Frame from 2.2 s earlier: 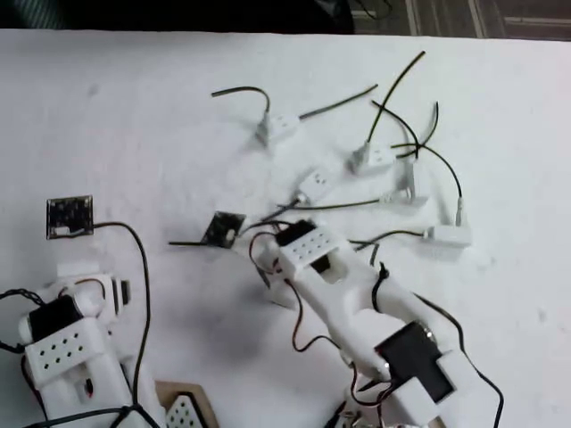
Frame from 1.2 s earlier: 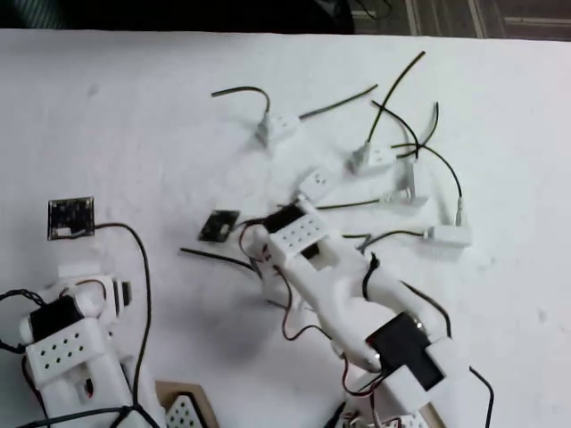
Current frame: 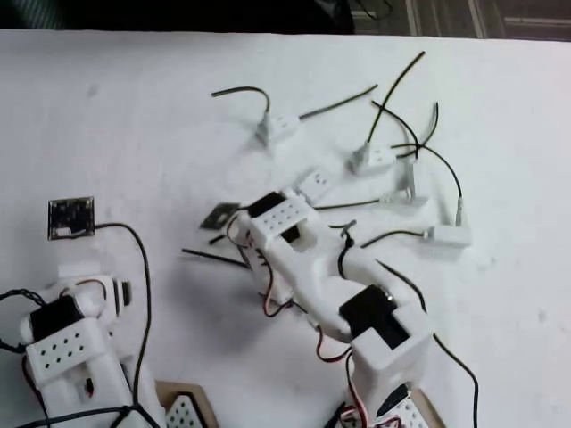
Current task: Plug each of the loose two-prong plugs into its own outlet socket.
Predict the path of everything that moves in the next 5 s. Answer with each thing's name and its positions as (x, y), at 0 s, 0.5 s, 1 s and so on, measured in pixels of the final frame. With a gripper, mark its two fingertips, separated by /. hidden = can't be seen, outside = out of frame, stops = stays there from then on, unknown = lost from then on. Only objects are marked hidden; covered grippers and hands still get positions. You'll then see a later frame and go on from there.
white two-prong plug with dark cord: (270, 274) (265, 264) (267, 216) (273, 222) (274, 227) hidden hidden (271, 221) (336, 217) (356, 216) (375, 215)
left gripper: (124, 288)/(112, 288) (124, 288)/(112, 288) (124, 288)/(112, 288) (124, 288)/(112, 288) (124, 288)/(112, 288) (124, 288)/(112, 288) (124, 288)/(112, 288) (124, 287)/(112, 287) (143, 275)/(130, 271) (183, 257)/(171, 250) (222, 240)/(211, 229)
right gripper: (270, 284)/(282, 267) (265, 273)/(277, 258) (263, 226)/(276, 211) (269, 231)/(282, 218) (270, 236)/(283, 223) (264, 243)/(277, 230) (258, 250)/(271, 237) (266, 230)/(278, 216) (330, 224)/(346, 217) (349, 221)/(365, 217) (367, 219)/(384, 217)

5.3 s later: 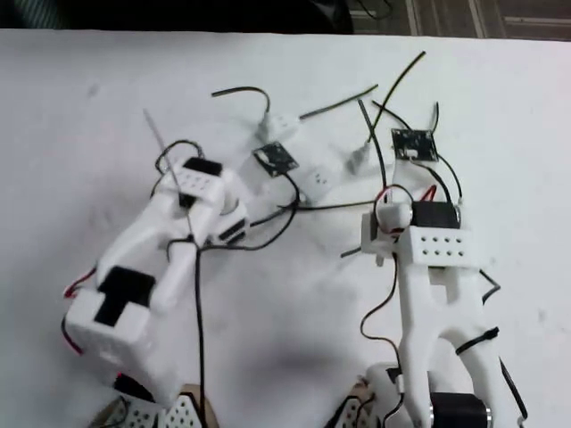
white two-prong plug with dark cord: (386, 214) (386, 214) (386, 214) (385, 215) (381, 218) (378, 219) stops
white outlet socket with dark cord: (314, 185) (307, 184) (259, 206) (225, 234) (219, 244) (210, 235) (210, 235) (210, 235) (209, 241) (207, 251) (208, 254)
left gripper: (246, 229)/(236, 217) (245, 208)/(235, 197) (230, 220)/(218, 210) (200, 227)/(184, 218) (155, 213)/(133, 208) (152, 220)/(133, 213) (174, 209)/(160, 199) (177, 183)/(161, 176) (174, 211)/(158, 206) (169, 256)/(151, 255) (174, 264)/(153, 264)
right gripper: (378, 218)/(395, 217) (378, 218)/(395, 217) (378, 218)/(395, 217) (377, 219)/(394, 218) (373, 222)/(390, 220) (370, 223)/(387, 221) stops

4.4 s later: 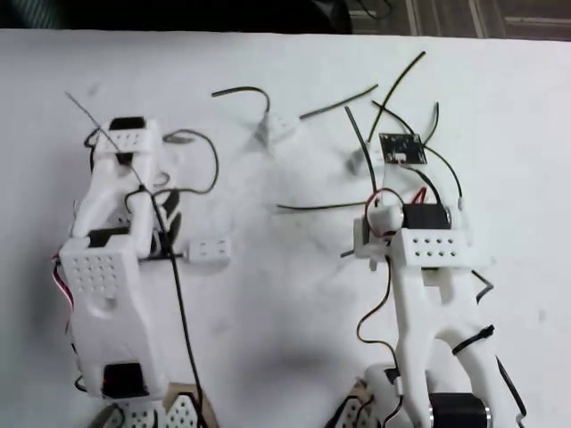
white two-prong plug with dark cord: (378, 219) (375, 220) (371, 220) (371, 220) (371, 220) (371, 220) (370, 222) (359, 237) (345, 254) (331, 272) (295, 266)
white outlet socket with dark cord: (207, 251) (208, 254) (221, 252) (240, 249) (242, 247) (243, 244) (240, 236) (238, 237) (236, 240) (235, 243) (233, 249)
left gripper: (168, 255)/(151, 252) (173, 263)/(152, 263) (191, 271)/(170, 265) (214, 270)/(197, 257) (213, 260)/(199, 240) (234, 263)/(221, 233) (243, 255)/(231, 226) (238, 252)/(227, 225) (231, 251)/(220, 226) (224, 250)/(213, 226) (224, 258)/(209, 235)
right gripper: (370, 223)/(387, 221) (367, 223)/(384, 221) (363, 224)/(380, 221) (363, 224)/(380, 221) (363, 224)/(380, 221) (363, 224)/(380, 221) (362, 226)/(379, 223) (351, 241)/(368, 237) (336, 259)/(355, 252) (322, 276)/(341, 268) (287, 274)/(304, 263)

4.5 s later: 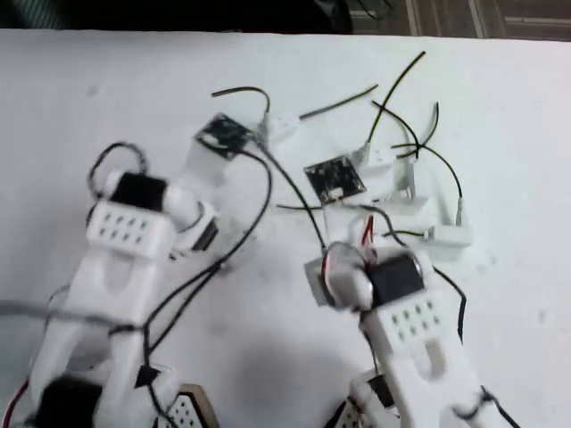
white two-prong plug with dark cord: (331, 272) (295, 266) (258, 260) (235, 257) (230, 259) (228, 259) (229, 265) (227, 273) (234, 264) (246, 240) (251, 226)
white outlet socket with dark cord: (235, 243) (233, 249) (231, 255) (230, 259) (229, 257) (229, 252) (231, 252) (228, 255) (230, 252) (235, 248) (237, 246)
left gripper: (224, 250)/(213, 226) (224, 258)/(209, 235) (224, 266)/(206, 244) (224, 272)/(203, 250) (219, 271)/(203, 247) (208, 265)/(199, 238) (206, 267)/(204, 235) (214, 277)/(218, 239) (195, 272)/(193, 241) (148, 257)/(133, 245) (127, 254)/(109, 250)
right gripper: (322, 276)/(341, 268) (287, 274)/(304, 263) (252, 272)/(267, 257) (229, 271)/(244, 254) (226, 271)/(240, 254) (224, 272)/(238, 254) (218, 277)/(235, 260) (213, 287)/(233, 269) (218, 274)/(239, 258) (229, 242)/(250, 231) (233, 224)/(255, 217)

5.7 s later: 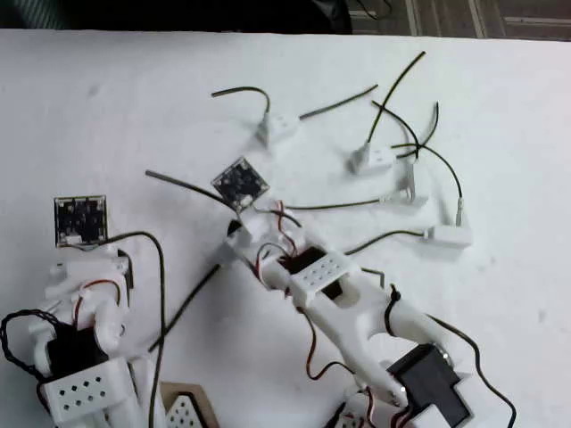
white two-prong plug with dark cord: (250, 225) (253, 228) (255, 233) (261, 249) (260, 253) (259, 262) (259, 270) (259, 278) (218, 254) stops
white outlet socket with dark cord: (236, 246) (239, 249) (242, 253) (246, 266) (242, 269) (240, 277) (238, 284) (236, 292) (221, 275) stops
right gripper: (232, 224)/(254, 217) (237, 229)/(258, 220) (240, 234)/(261, 224) (251, 252)/(269, 243) (250, 257)/(269, 250) (250, 267)/(268, 256) (251, 277)/(266, 263) (252, 287)/(265, 270) (216, 272)/(232, 252) (209, 277)/(227, 246) (211, 260)/(230, 235)

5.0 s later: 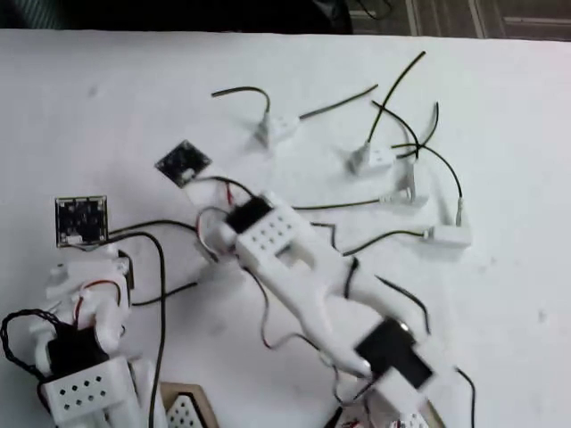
white two-prong plug with dark cord: (216, 251) (216, 251) (218, 241) (268, 228) (295, 244) (314, 267) (322, 277) (324, 278) (323, 276) (315, 269) (309, 272)
left gripper: (128, 255)/(110, 251) (128, 256)/(111, 251) (128, 256)/(111, 251) (128, 256)/(111, 251) (128, 256)/(111, 251) (128, 256)/(111, 251) (128, 256)/(111, 251) (128, 256)/(111, 251) (128, 256)/(111, 251) (135, 253)/(117, 249) (167, 240)/(151, 236)
right gripper: (211, 260)/(230, 235) (207, 258)/(226, 240) (210, 249)/(226, 234) (261, 236)/(276, 221) (289, 252)/(303, 237) (308, 276)/(322, 260) (316, 286)/(330, 270) (318, 286)/(332, 270) (316, 286)/(332, 269) (303, 283)/(325, 262) (296, 274)/(316, 259)

